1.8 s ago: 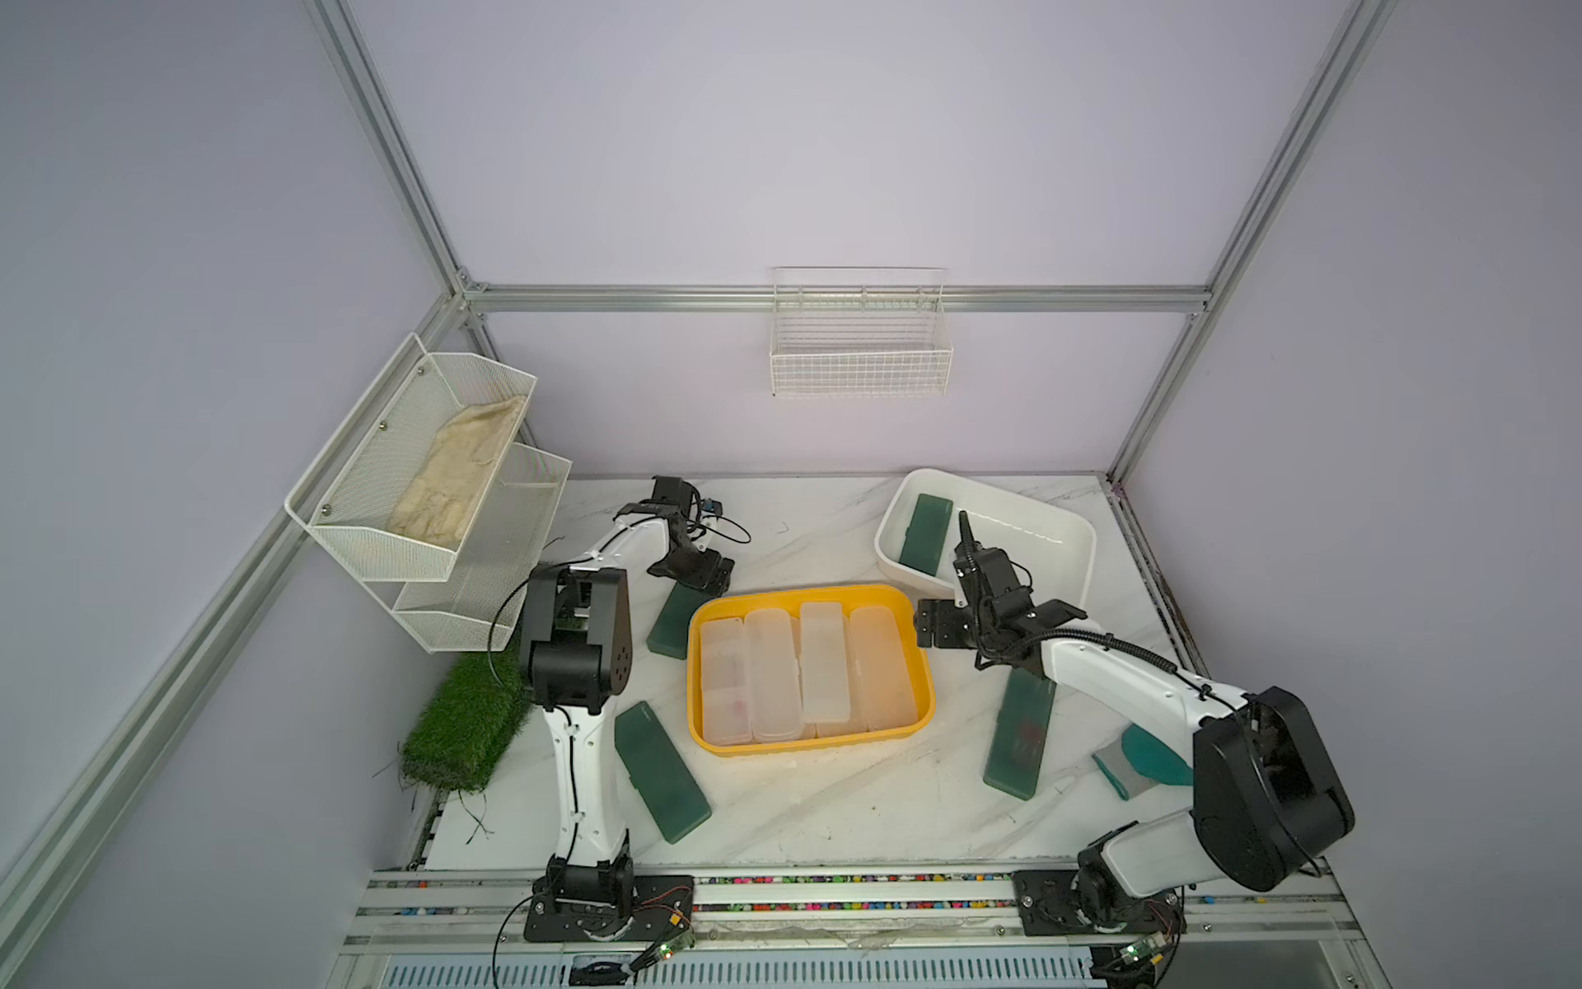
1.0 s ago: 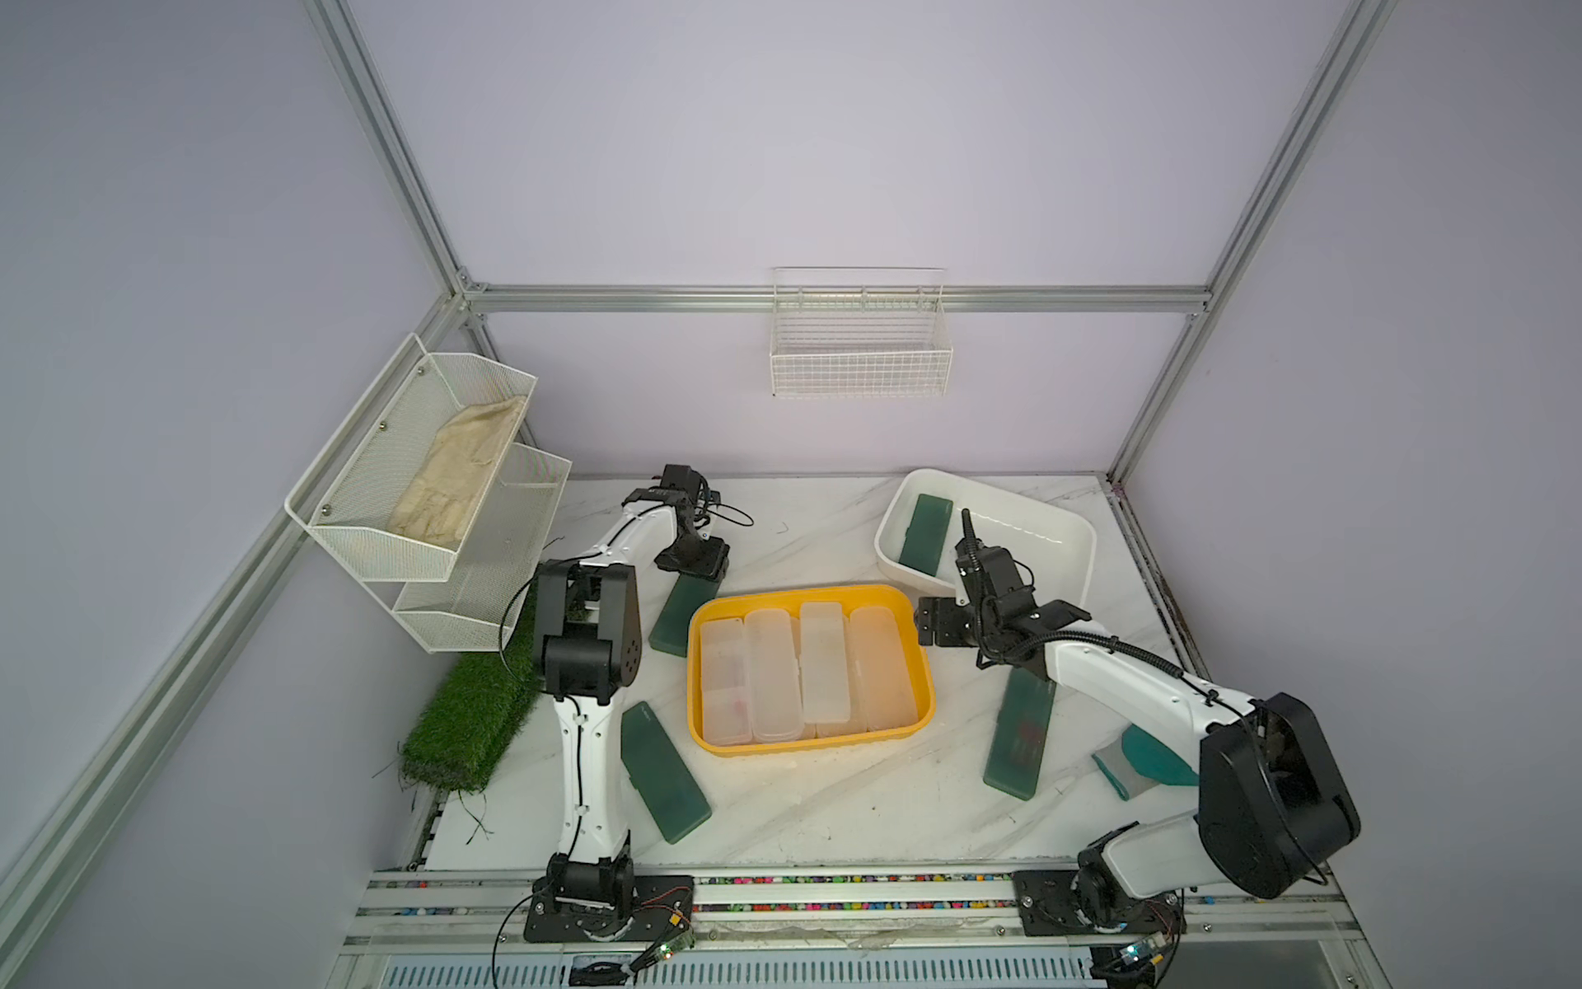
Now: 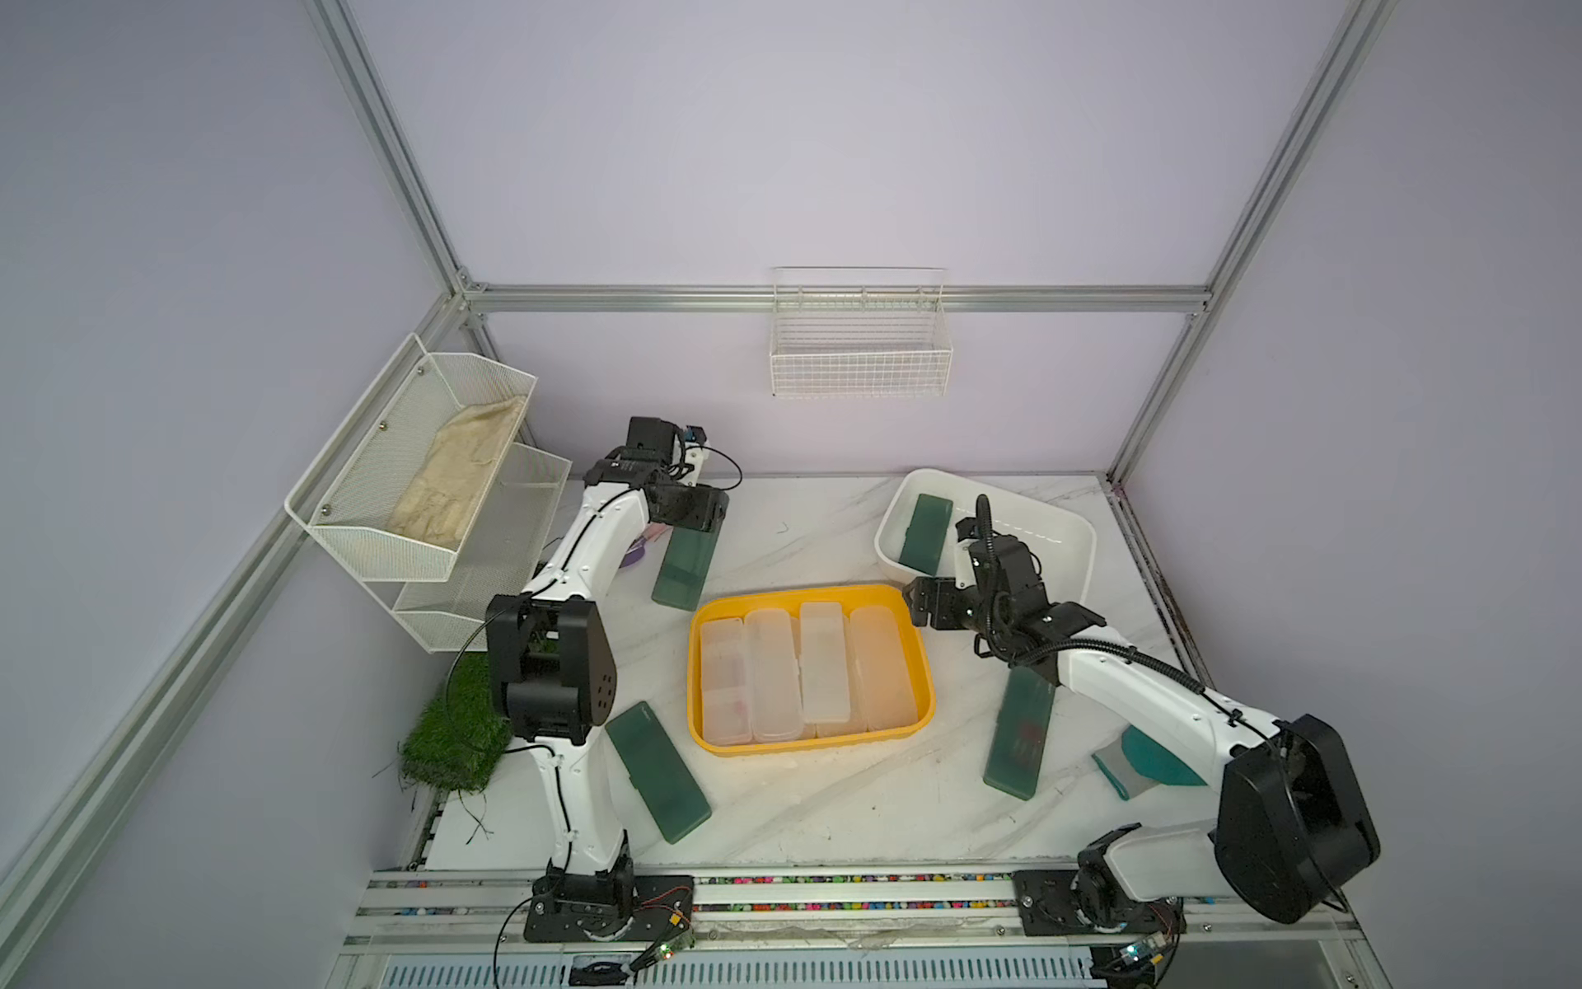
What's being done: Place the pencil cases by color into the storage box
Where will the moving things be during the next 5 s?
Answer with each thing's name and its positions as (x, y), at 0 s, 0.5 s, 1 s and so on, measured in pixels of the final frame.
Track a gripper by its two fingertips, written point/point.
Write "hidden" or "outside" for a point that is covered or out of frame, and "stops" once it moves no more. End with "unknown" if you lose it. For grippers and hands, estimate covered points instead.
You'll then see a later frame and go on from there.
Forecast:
dark green pencil case: (690, 554) (747, 517) (808, 513) (839, 510) (834, 506) (832, 505) (835, 507) (835, 504) (833, 499) (870, 482) (979, 502)
robot's left gripper: (688, 507)/(723, 513) (749, 467)/(780, 480) (826, 464)/(847, 485) (850, 456)/(861, 483) (842, 449)/(854, 477) (842, 452)/(852, 479) (842, 450)/(852, 478) (842, 448)/(852, 476) (824, 439)/(841, 476) (774, 442)/(816, 469) (753, 500)/(808, 522)
robot's right gripper: (905, 591)/(954, 592) (877, 577)/(916, 569) (860, 588)/(883, 558) (846, 576)/(856, 536) (829, 563)/(826, 519) (831, 558)/(823, 513) (833, 557)/(821, 511) (816, 552)/(805, 516) (812, 542)/(808, 510) (838, 508)/(865, 496) (943, 516)/(979, 524)

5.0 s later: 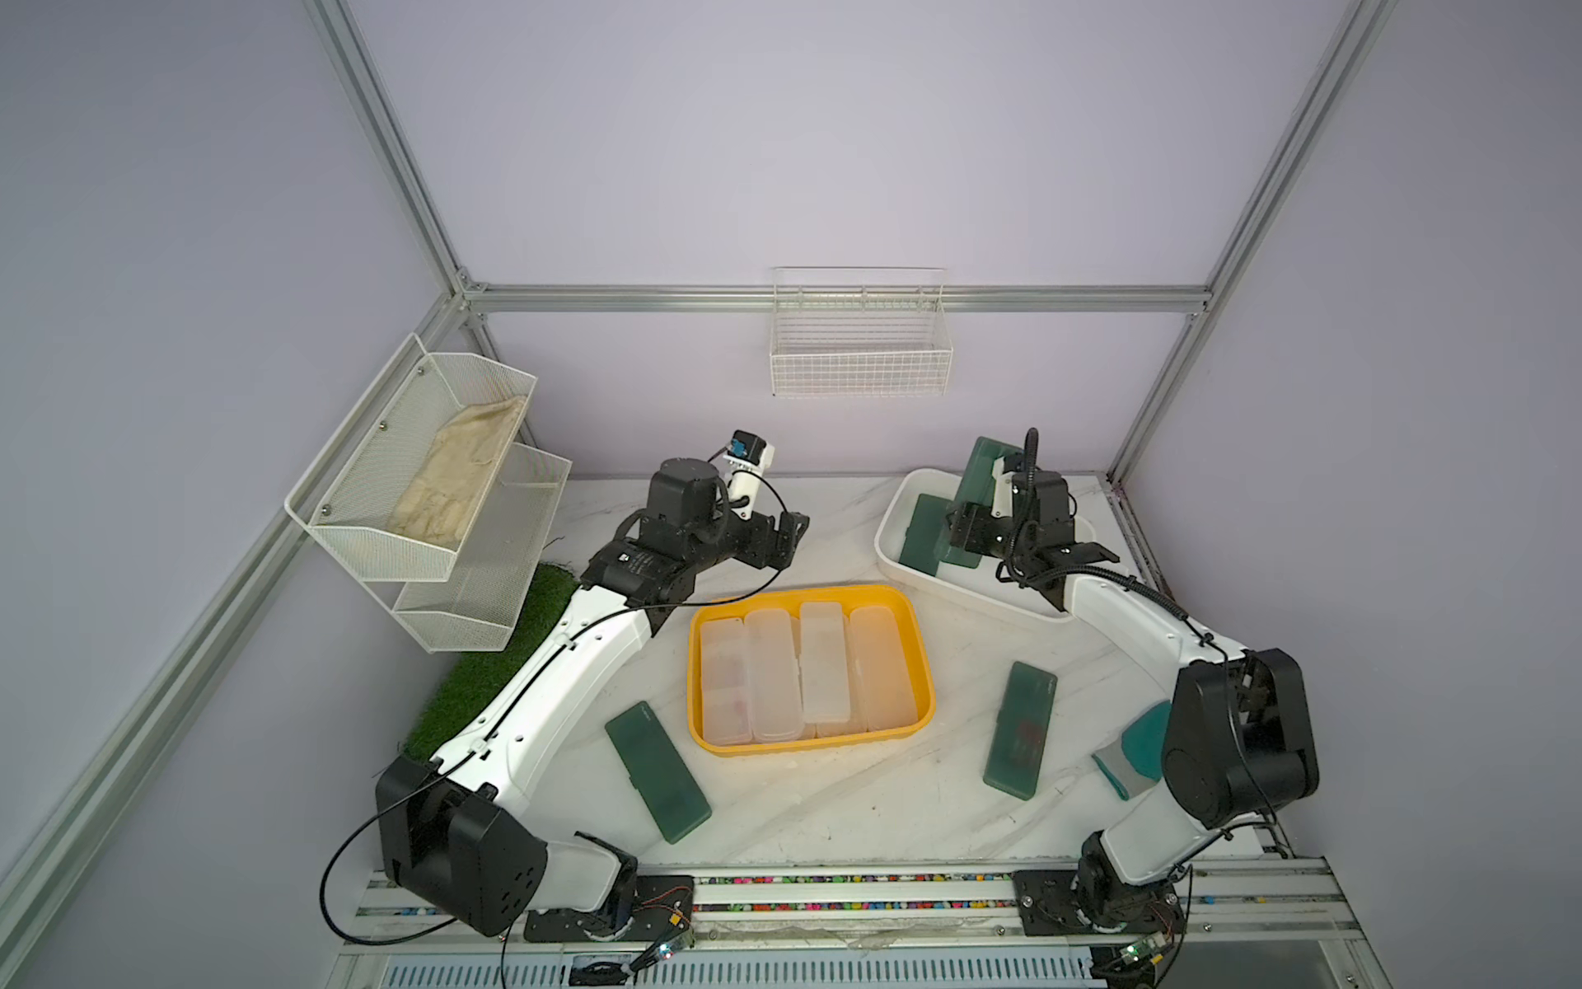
dark green pencil case: (979, 502) (991, 512) (987, 520) (982, 526) (975, 527) (973, 535) (969, 549) (969, 551) (969, 551) hidden (969, 551)
robot's left gripper: (753, 500)/(808, 522) (755, 545)/(810, 570) (756, 553)/(811, 579) (759, 555)/(812, 582) (760, 556)/(814, 583) (764, 558)/(817, 585) (763, 556)/(817, 583) (738, 567)/(797, 584) (680, 630)/(745, 619) (626, 688)/(690, 655) (608, 735)/(667, 693)
robot's right gripper: (943, 516)/(979, 524) (966, 522)/(1002, 535) (964, 527)/(1000, 539) (958, 536)/(993, 548) (951, 534)/(985, 546) (951, 540)/(986, 553) (945, 546)/(986, 560) (951, 524)/(1000, 540) (915, 513)/(970, 516) (869, 539)/(924, 533) (848, 557)/(902, 547)

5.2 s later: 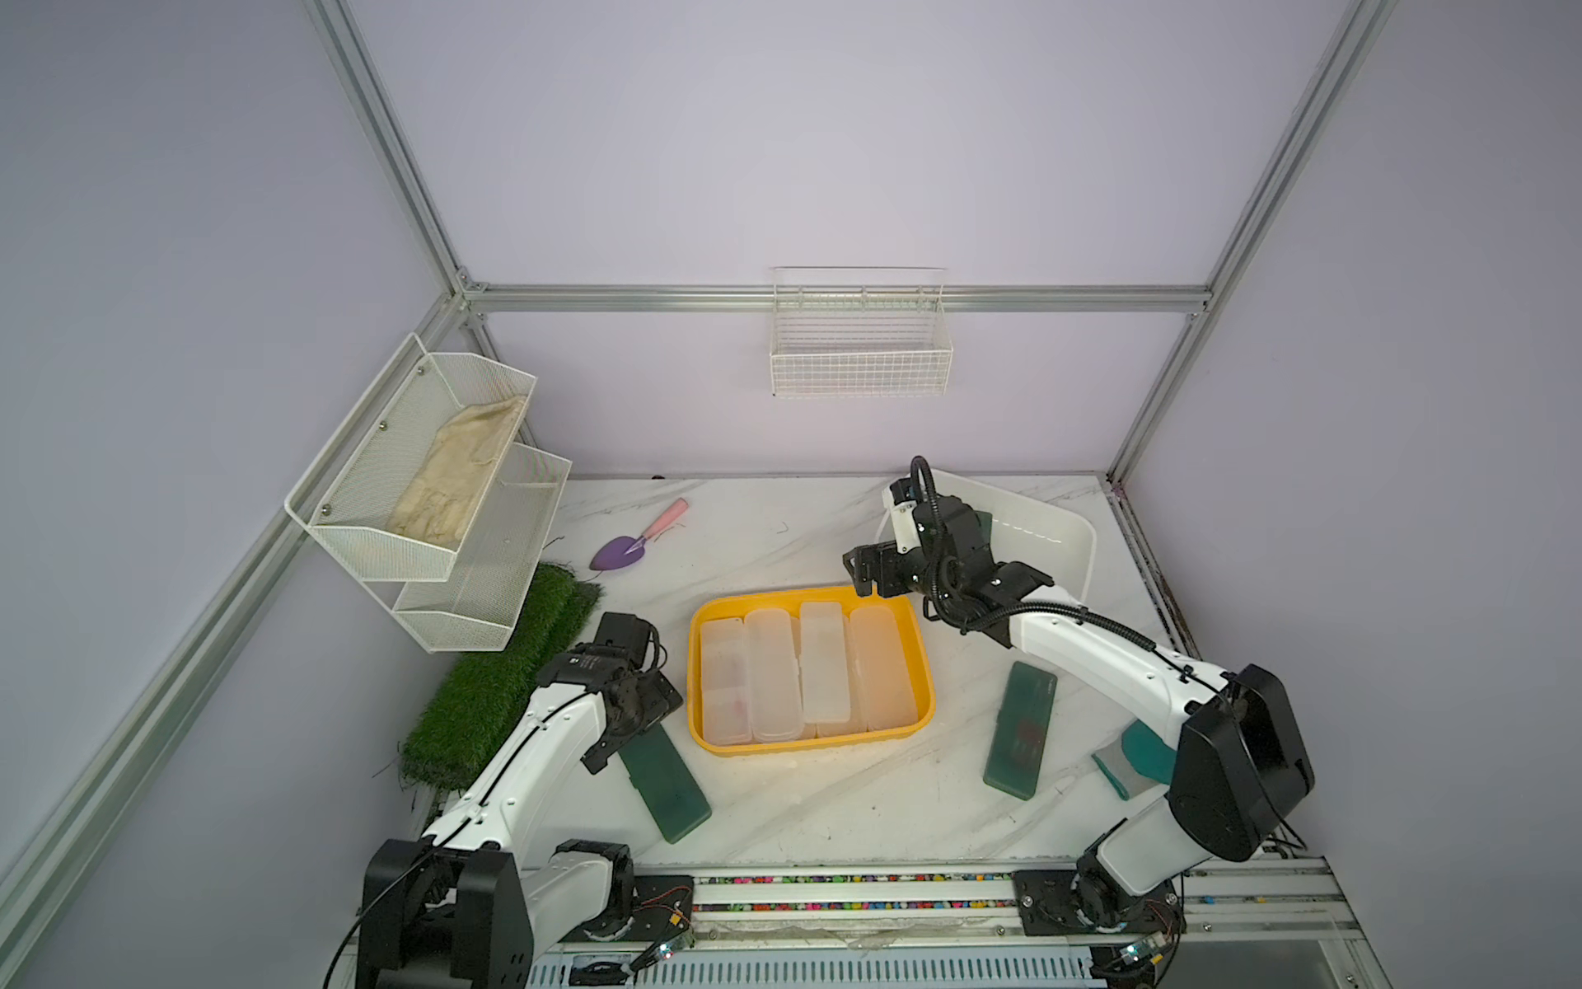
dark green pencil case: (657, 769) (657, 769) (662, 765) (656, 752) (641, 711) (628, 645) (685, 571) (710, 561) (719, 561) stops
robot's left gripper: (607, 752)/(663, 707) (615, 752)/(664, 707) (618, 745)/(653, 714) (611, 726)/(647, 695) (599, 678)/(639, 655) (591, 598)/(636, 580) (649, 528)/(691, 512) (682, 518)/(724, 503) (691, 517)/(732, 502) stops
robot's right gripper: (843, 560)/(896, 549) (834, 562)/(886, 549) (833, 563)/(885, 549) (831, 561)/(884, 547) (830, 561)/(882, 546) (827, 556)/(879, 541) (779, 584)/(832, 557) (701, 634)/(755, 599) (695, 614)/(751, 584) (705, 604)/(755, 579) (712, 597)/(756, 577)

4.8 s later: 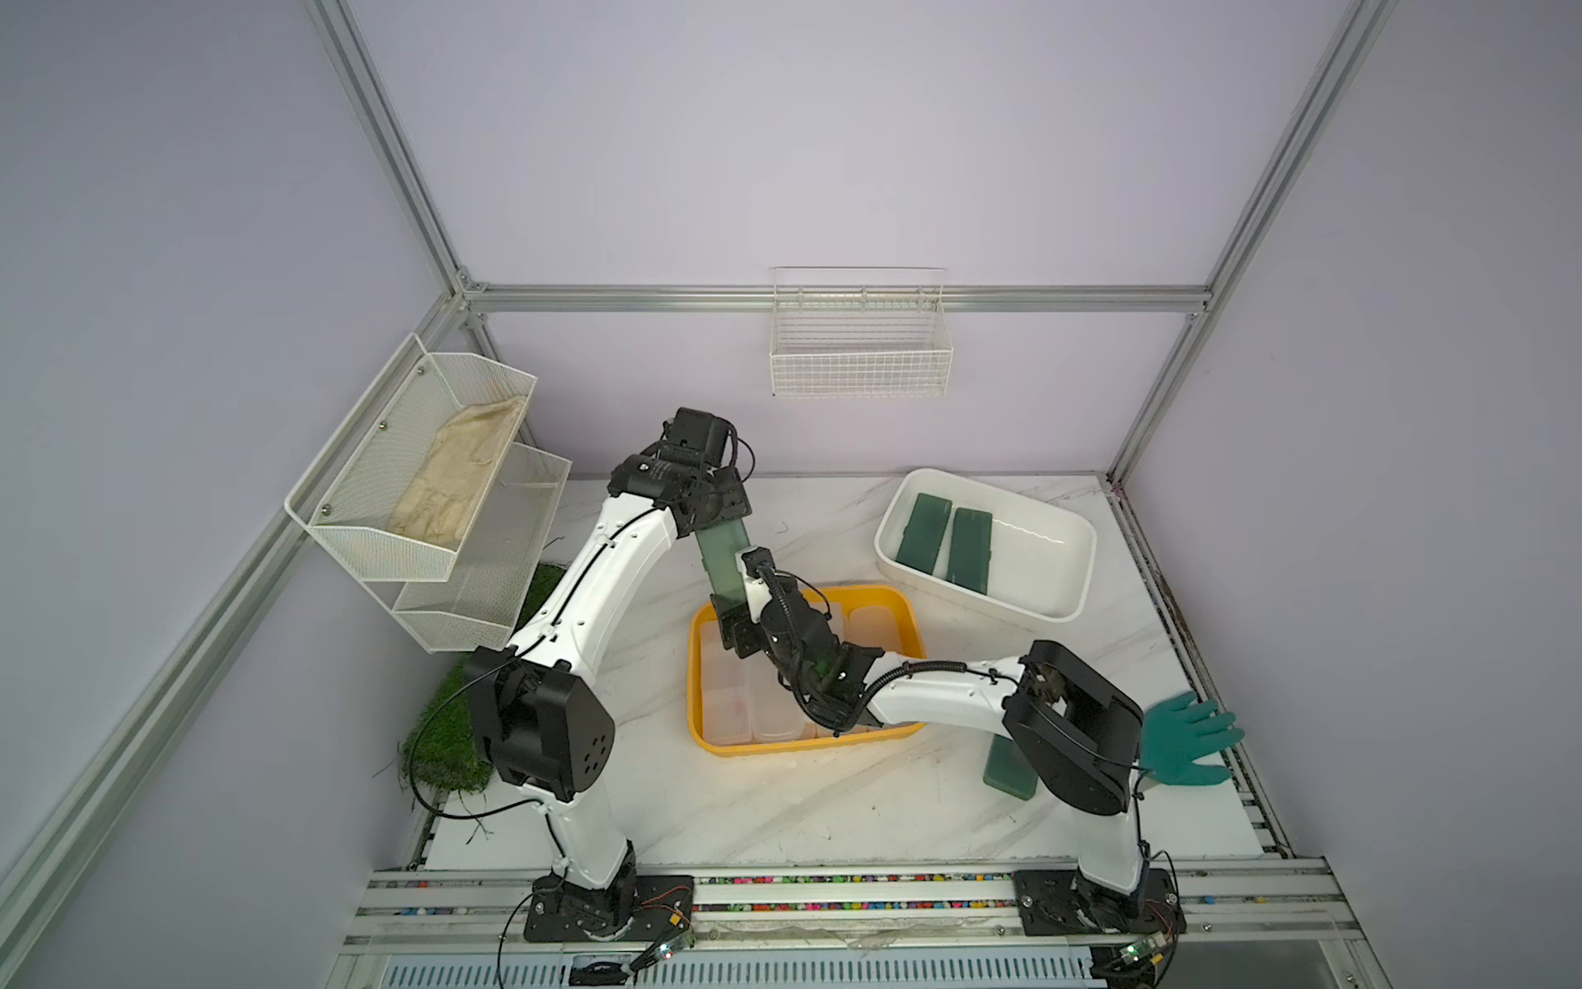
dark green pencil case: (727, 559) (727, 559) (735, 559) (800, 539) (925, 520) (1009, 533) (1018, 548) (1011, 561) (1003, 557) stops
robot's left gripper: (696, 514)/(738, 500) (695, 514)/(739, 498) (677, 489)/(740, 465) (670, 511)/(734, 487) (684, 512)/(747, 494) (749, 520)/(809, 522) (814, 544)/(866, 563) stops
robot's right gripper: (711, 598)/(755, 578) (714, 596)/(757, 576) (721, 598)/(764, 579) (777, 575)/(821, 563) (911, 533)/(955, 541) (991, 546)/(1031, 564) (1005, 570)/(1043, 587) (996, 572)/(1034, 585) (985, 572)/(1023, 583) (976, 571)/(1014, 585) (973, 543)/(1019, 560)

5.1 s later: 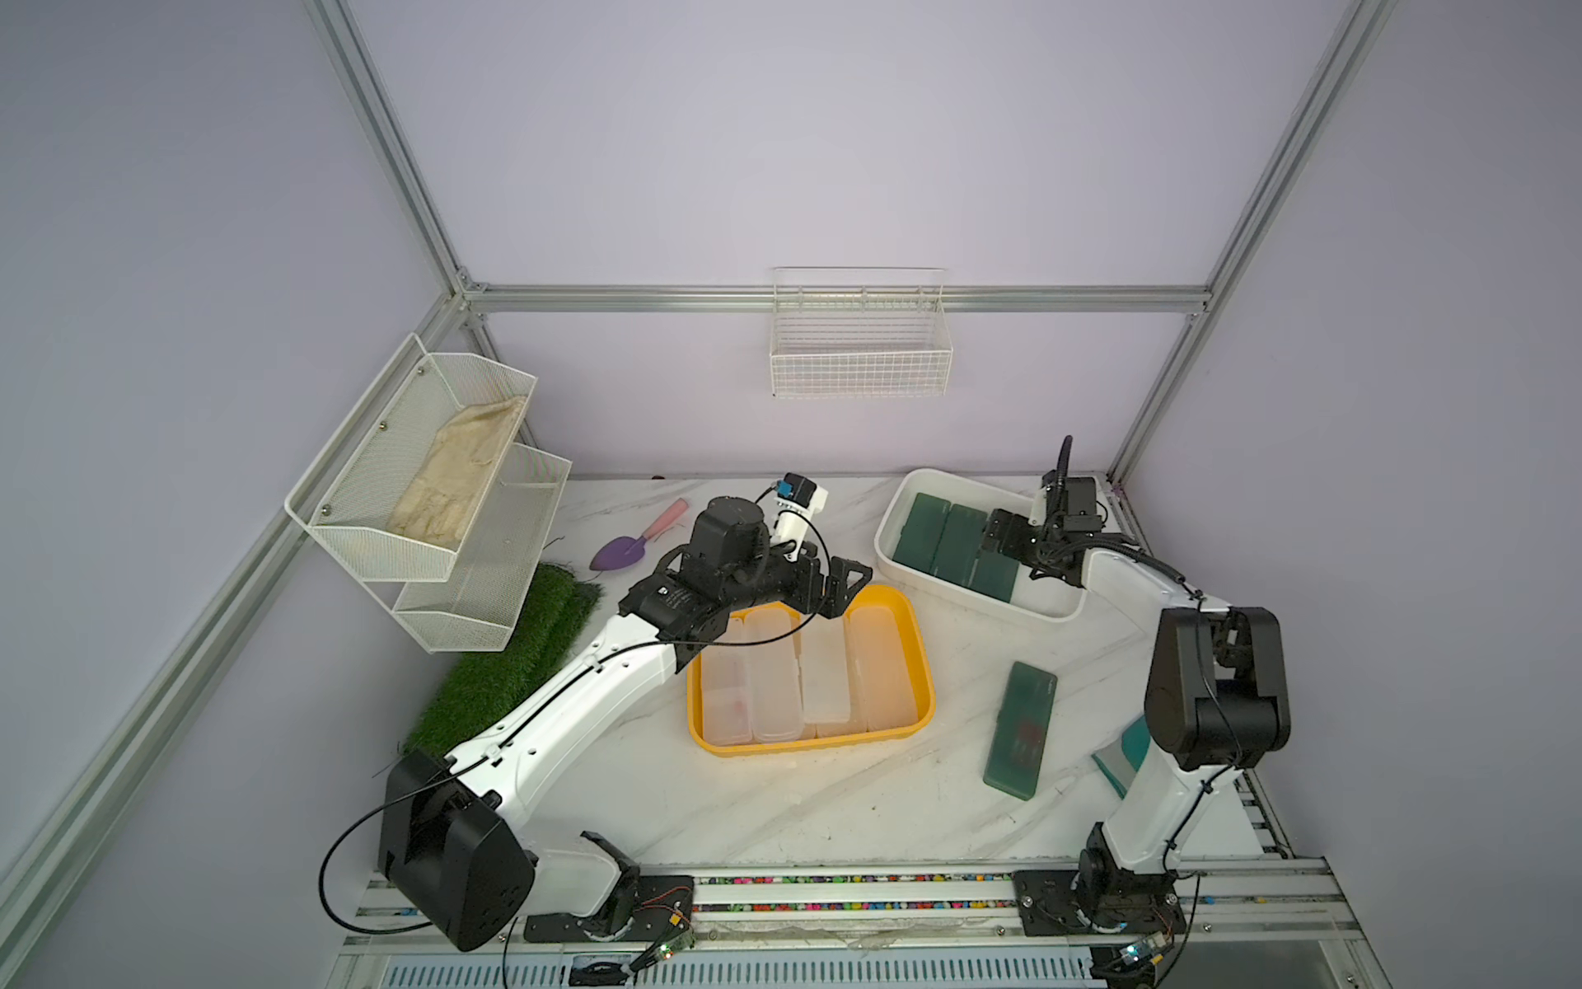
dark green pencil case: (1018, 729) (1018, 729) (1018, 729) (1018, 729) (1018, 729) (1018, 729) (1018, 729) (1018, 729) (1005, 723) (990, 696) (998, 634)
robot's left gripper: (820, 552)/(871, 574) (822, 569)/(874, 596) (850, 606)/(900, 646) (877, 617)/(923, 665) (883, 626)/(926, 676) (887, 634)/(927, 686) (890, 632)/(930, 685) (886, 631)/(927, 685) (878, 627)/(921, 679) (871, 621)/(917, 671) (833, 592)/(885, 621)
robot's right gripper: (980, 530)/(1028, 548) (982, 519)/(1036, 540) (976, 584)/(1035, 606) (989, 630)/(1049, 657) (990, 672)/(1050, 701) (1002, 691)/(1060, 723) (995, 697)/(1052, 729) (990, 703)/(1047, 733) (978, 697)/(1023, 716) (969, 673)/(1013, 688) (969, 599)/(1013, 612)

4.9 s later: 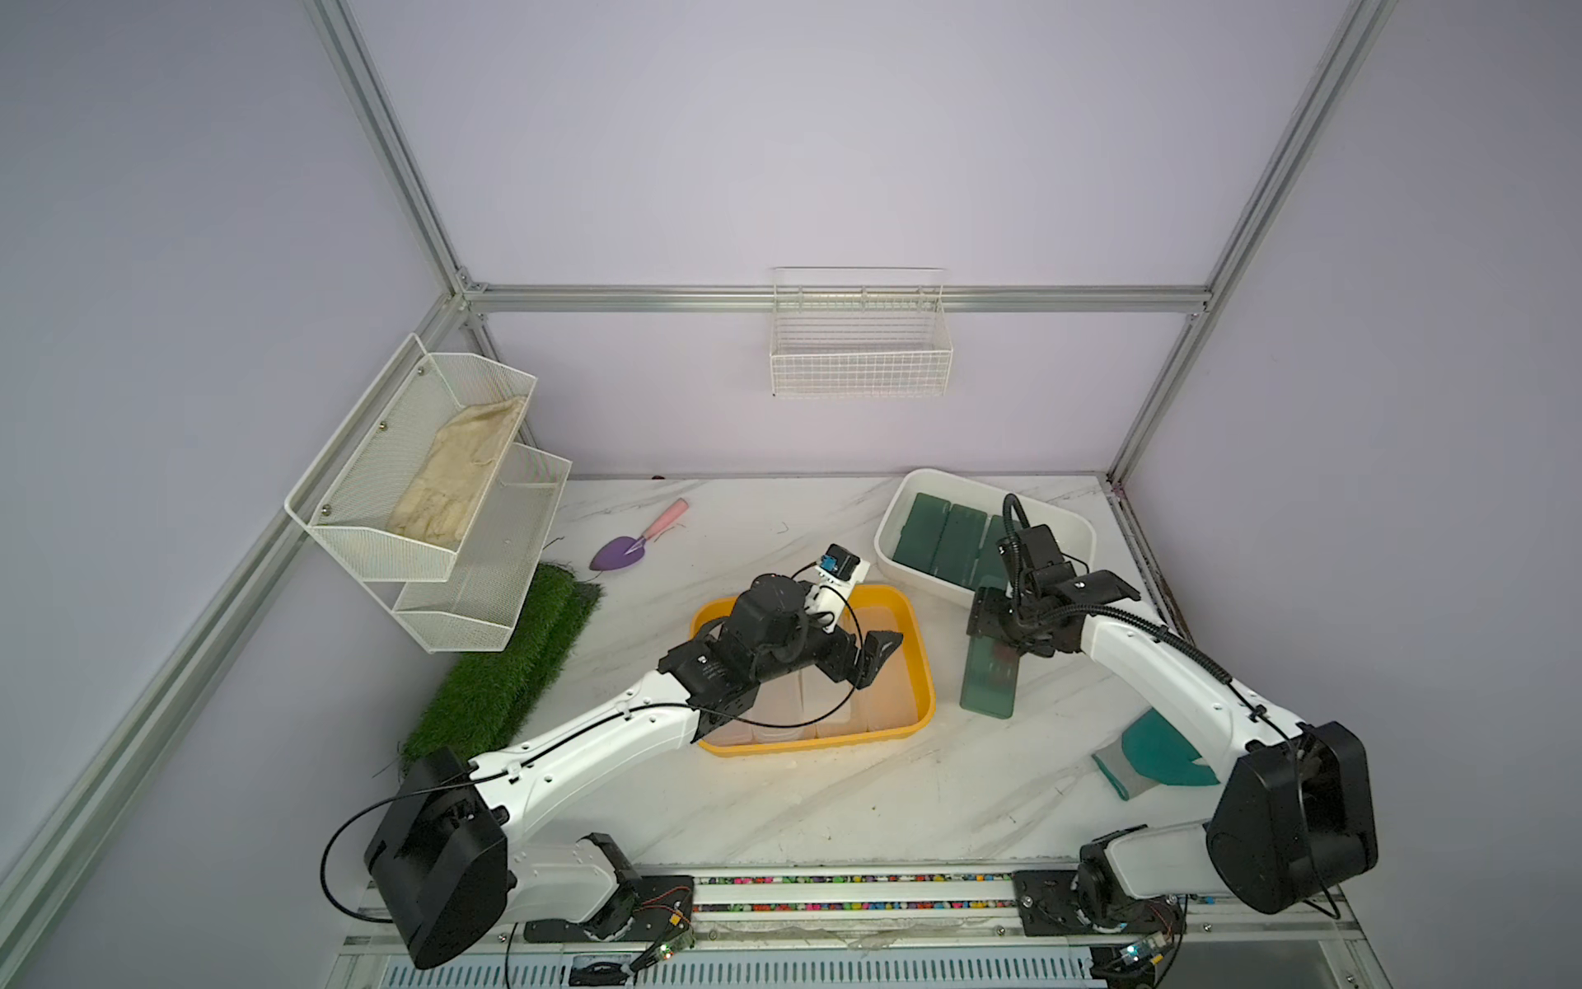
dark green pencil case: (994, 653) (1011, 582) (1031, 537) (1046, 550) (1044, 562) stops
robot's left gripper: (849, 600)/(900, 638) (802, 585)/(856, 598) (796, 592)/(849, 604) (800, 595)/(853, 609) (801, 595)/(853, 609) (801, 595)/(853, 610) (800, 596)/(853, 611) (787, 589)/(843, 600) (709, 582)/(769, 578) (666, 550)/(733, 553) (608, 579)/(675, 574)
robot's right gripper: (971, 620)/(1016, 634) (980, 544)/(1022, 559) (1020, 507)/(1061, 523) (1039, 522)/(1081, 535) (1032, 539)/(1073, 550) (1026, 552)/(1065, 562) (1024, 555)/(1064, 565) (1017, 531)/(1071, 546) (1019, 469)/(1078, 484) (1019, 504)/(1080, 509) (1015, 542)/(1076, 543)

